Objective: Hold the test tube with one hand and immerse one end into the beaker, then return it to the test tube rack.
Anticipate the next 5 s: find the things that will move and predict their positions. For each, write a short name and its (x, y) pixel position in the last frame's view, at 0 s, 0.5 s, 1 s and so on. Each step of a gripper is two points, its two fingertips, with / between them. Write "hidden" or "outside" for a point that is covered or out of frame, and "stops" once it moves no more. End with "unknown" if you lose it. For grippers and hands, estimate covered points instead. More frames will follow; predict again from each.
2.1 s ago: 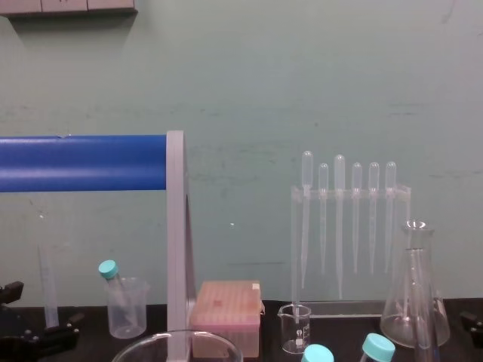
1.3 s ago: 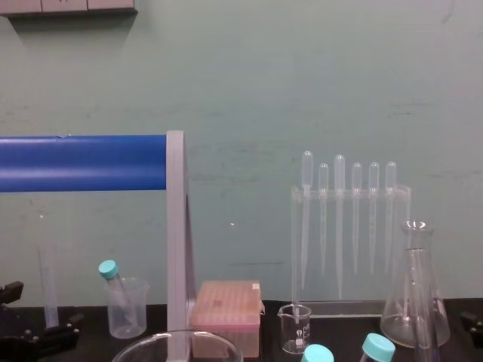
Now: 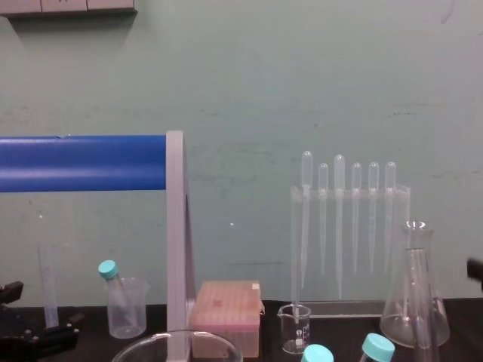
glass test tube with liquid: (426, 345) (426, 345) (426, 345) (426, 345) (426, 345) (426, 345) (426, 345) (427, 344) (430, 342) (431, 342) (428, 317)
right black gripper: (469, 268)/(481, 271) (460, 194)/(481, 181) (419, 224)/(443, 202) (394, 269)/(418, 245) (388, 294)/(414, 271) (391, 298)/(417, 275) (392, 296)/(419, 273) (395, 294)/(415, 275) (400, 289)/(409, 278) (401, 288)/(409, 278) (400, 255)/(407, 248)

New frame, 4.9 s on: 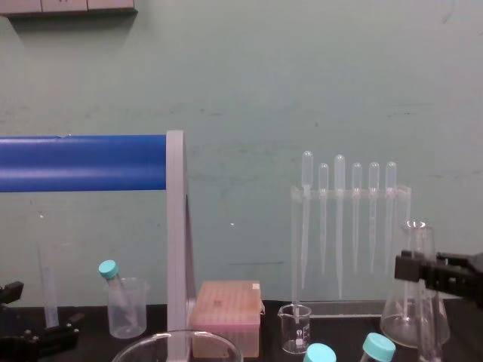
glass test tube with liquid: (428, 327) (425, 280) (417, 257) (413, 261) (410, 265) (409, 265) (409, 265) (401, 259) (337, 216) (262, 182) (202, 196)
right black gripper: (398, 268)/(405, 260) (400, 213)/(408, 208) (393, 191)/(402, 186) (390, 197)/(399, 191) (386, 202)/(395, 197) (386, 203)/(395, 198) (386, 203)/(395, 198) (378, 196)/(386, 190) (316, 151)/(324, 146) (240, 110)/(247, 106) (174, 114)/(181, 108)

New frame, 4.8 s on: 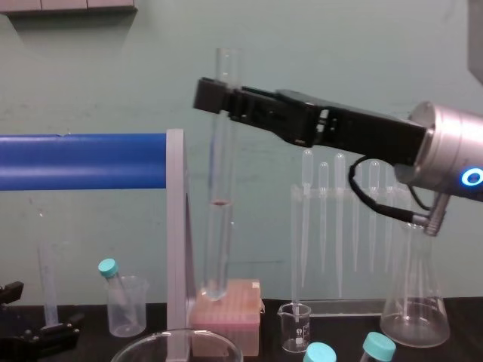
glass test tube with liquid: (222, 174) (172, 228) (175, 281) (180, 319) (182, 329) stops
right black gripper: (197, 95)/(204, 90) (140, 143)/(146, 137) (139, 200)/(145, 193) (142, 244)/(147, 236) (145, 256)/(149, 247) stops

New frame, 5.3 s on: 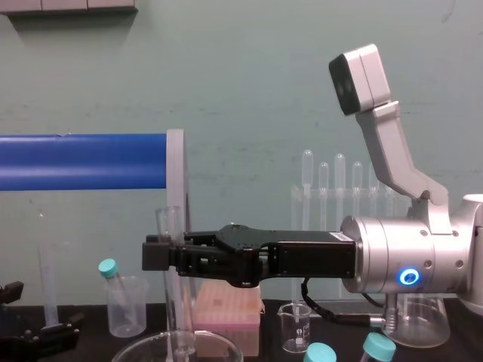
glass test tube with liquid: (181, 330) (181, 330) (181, 330) (181, 330) (181, 330) (181, 330) (181, 330) (181, 330) (180, 330) (192, 268) (243, 165)
right black gripper: (145, 256)/(149, 247) (145, 256)/(149, 247) (145, 256)/(149, 247) (145, 256)/(149, 247) (145, 256)/(149, 247) (145, 256)/(149, 247) (145, 256)/(149, 247) (145, 256)/(149, 247) (144, 257)/(149, 248) (162, 192)/(167, 185) (221, 92)/(227, 86)

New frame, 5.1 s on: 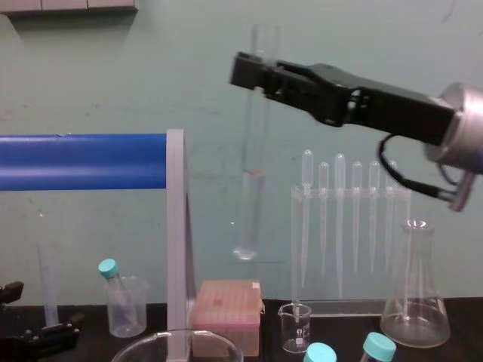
glass test tube with liquid: (255, 143) (367, 152) (435, 194) (441, 248) (434, 282) (426, 304) (418, 323) (417, 333) (417, 337) (418, 346) (420, 346)
right black gripper: (234, 72)/(241, 66) (342, 81)/(349, 75) (404, 118)/(413, 112) (406, 175)/(415, 170) (400, 212)/(408, 206) (391, 239)/(398, 232) (382, 263)/(389, 254) (380, 275)/(387, 267) (379, 273)/(387, 263) (374, 276)/(389, 259) (373, 220)/(397, 199)

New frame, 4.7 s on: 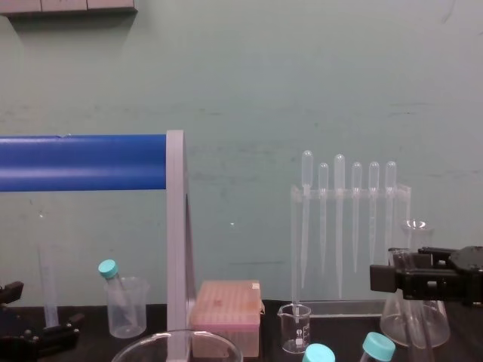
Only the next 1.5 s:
right black gripper: (373, 278)/(391, 258) (374, 181)/(402, 160) (433, 250)/(452, 244) (468, 291)/(481, 294)

